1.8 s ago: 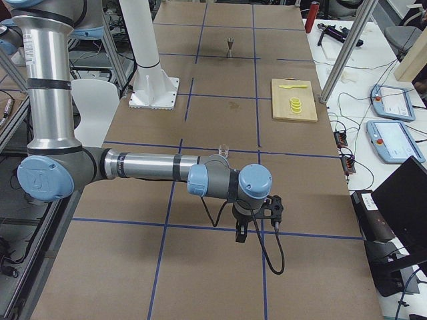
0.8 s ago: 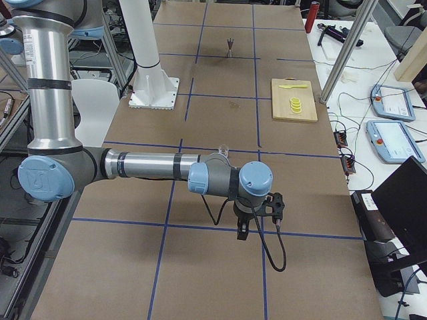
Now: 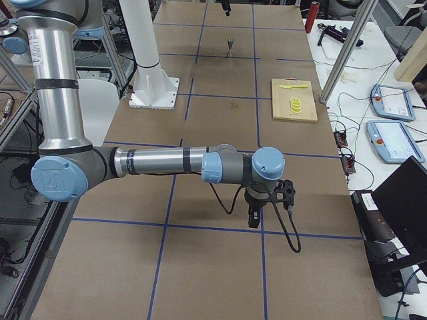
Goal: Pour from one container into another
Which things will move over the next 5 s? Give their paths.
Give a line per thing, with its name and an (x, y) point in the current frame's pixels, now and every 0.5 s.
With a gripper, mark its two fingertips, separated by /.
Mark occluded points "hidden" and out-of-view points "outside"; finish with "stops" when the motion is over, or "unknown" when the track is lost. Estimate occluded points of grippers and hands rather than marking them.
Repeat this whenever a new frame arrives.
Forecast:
robot's left gripper: (230, 15)/(229, 20) (219, 33)/(219, 39) (216, 39)/(218, 46) (220, 46)/(224, 54) (224, 42)/(228, 49) (226, 45)/(229, 52) (227, 47)/(230, 54) (228, 48)/(231, 54) (230, 48)/(233, 54) (232, 49)/(234, 55) (235, 50)/(236, 52)
robot's right gripper: (252, 200)/(251, 223) (253, 196)/(252, 220) (258, 189)/(257, 213) (259, 186)/(258, 209) (260, 182)/(259, 205) stops

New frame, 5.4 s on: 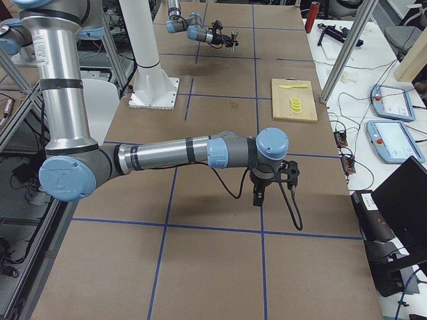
steel jigger: (234, 41) (235, 38) (237, 40) (238, 43) (237, 46) (235, 50) (235, 53) stops
robot's left gripper: (238, 46)/(238, 47) (239, 43)/(240, 44) (242, 44)/(241, 46) (242, 50)/(242, 51) (244, 52)/(243, 53) (240, 57)/(238, 59) (240, 60)/(238, 62) stops
robot's right gripper: (258, 178)/(256, 201) (254, 146)/(254, 165) (239, 115)/(238, 132) (230, 116)/(230, 133) (229, 117)/(229, 133) (225, 122)/(226, 137) (221, 133)/(222, 146) (220, 142)/(220, 155) (220, 143)/(221, 157) (220, 144)/(221, 157) (220, 149)/(222, 162)

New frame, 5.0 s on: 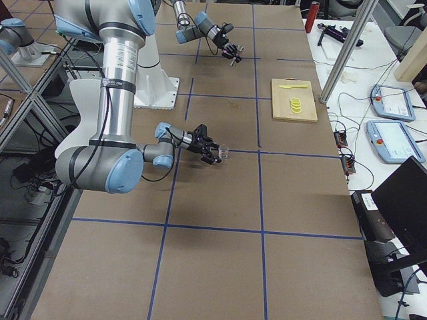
steel jigger: (237, 55) (237, 56) (237, 56) (237, 56) (237, 56) (237, 57) (237, 60) (236, 66) (236, 72) (234, 76) (232, 81)
small clear glass cup: (223, 152) (223, 152) (223, 152) (223, 152) (225, 150) (226, 149) (230, 141) (238, 127) (245, 112) (246, 100) (247, 88)
robot's left gripper: (241, 63)/(239, 65) (241, 63)/(240, 65) (241, 64)/(239, 65) (241, 64)/(239, 65) (241, 64)/(239, 65) (241, 64)/(239, 65) (241, 65)/(239, 66) (241, 72)/(239, 74) (241, 80)/(239, 82) (241, 84)/(239, 86) (238, 88)/(236, 90)
robot's right gripper: (220, 149)/(222, 162) (223, 145)/(225, 158) (226, 147)/(227, 160) (227, 147)/(228, 160) (228, 147)/(230, 158) (230, 148)/(231, 155) (236, 142)/(238, 149) (244, 128)/(247, 134) (249, 109)/(254, 113) (249, 90)/(255, 92) (250, 84)/(256, 85)

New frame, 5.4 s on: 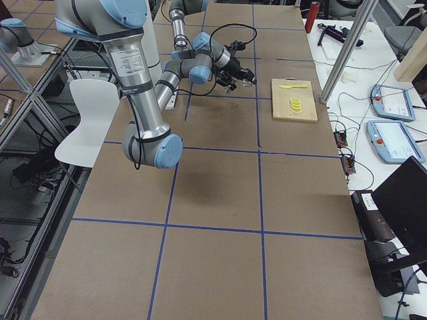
small clear glass cup: (248, 79) (246, 78) (245, 76) (244, 74) (244, 74) (244, 73) (244, 72) (244, 71) stops
robot's right gripper: (250, 83)/(256, 84) (248, 80)/(254, 80) (248, 78)/(254, 77) (247, 79)/(253, 76) (246, 79)/(252, 75) (245, 78)/(251, 73) (246, 77)/(252, 72) (246, 76)/(251, 71) (246, 75)/(251, 69) stops

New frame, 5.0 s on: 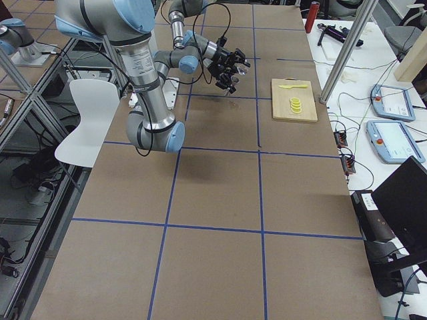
steel jigger: (232, 86) (232, 86) (232, 86) (231, 86) (231, 85) (231, 85) (231, 84) (235, 71) (239, 58) (244, 44) (243, 41)
small clear glass cup: (242, 69) (242, 68) (242, 67) (242, 66) (243, 68) (244, 72) (245, 76) (245, 88) (245, 101) (245, 114) (245, 122)
robot's left gripper: (235, 93)/(233, 95) (235, 93)/(233, 95) (235, 93)/(233, 95) (235, 93)/(233, 95) (235, 93)/(233, 94) (235, 92)/(233, 94) (235, 91)/(234, 92) (239, 81)/(237, 82) (247, 67)/(246, 68) (250, 49)/(249, 50) (248, 40)/(249, 42)
robot's right gripper: (245, 74)/(250, 67) (246, 73)/(251, 66) (245, 72)/(250, 65) (245, 70)/(250, 65) (245, 71)/(250, 66) (248, 74)/(252, 71) (251, 77)/(254, 78) (258, 86)/(259, 92) (256, 99)/(256, 106) (253, 113)/(252, 121) (252, 128)/(251, 136)

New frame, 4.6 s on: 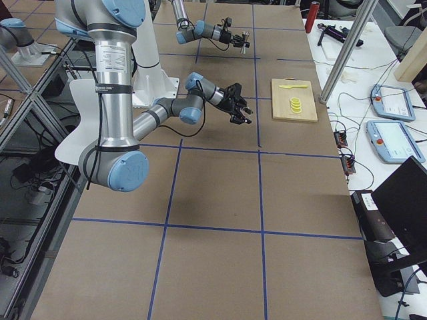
small clear glass cup: (245, 115) (245, 123) (245, 130) (245, 135) (245, 135) (245, 137) (244, 137) (242, 138) (239, 139) (237, 141) (235, 144)
robot's left gripper: (250, 48)/(249, 49) (248, 41)/(248, 42) (247, 42)/(247, 44) (245, 44)/(245, 45) (242, 47)/(243, 48) (242, 48)/(242, 49) (241, 48)/(242, 50) (240, 48)/(241, 51) (238, 47)/(238, 54) (234, 44)/(233, 51) (229, 48)/(228, 55)
robot's right gripper: (253, 115)/(251, 123) (252, 129)/(251, 137) (252, 133)/(252, 141) (252, 134)/(252, 142) (252, 135)/(252, 143) (252, 136)/(252, 143) (251, 137)/(251, 145) (249, 139)/(249, 146) (246, 138)/(246, 145) (244, 142)/(245, 150) (244, 145)/(244, 153)

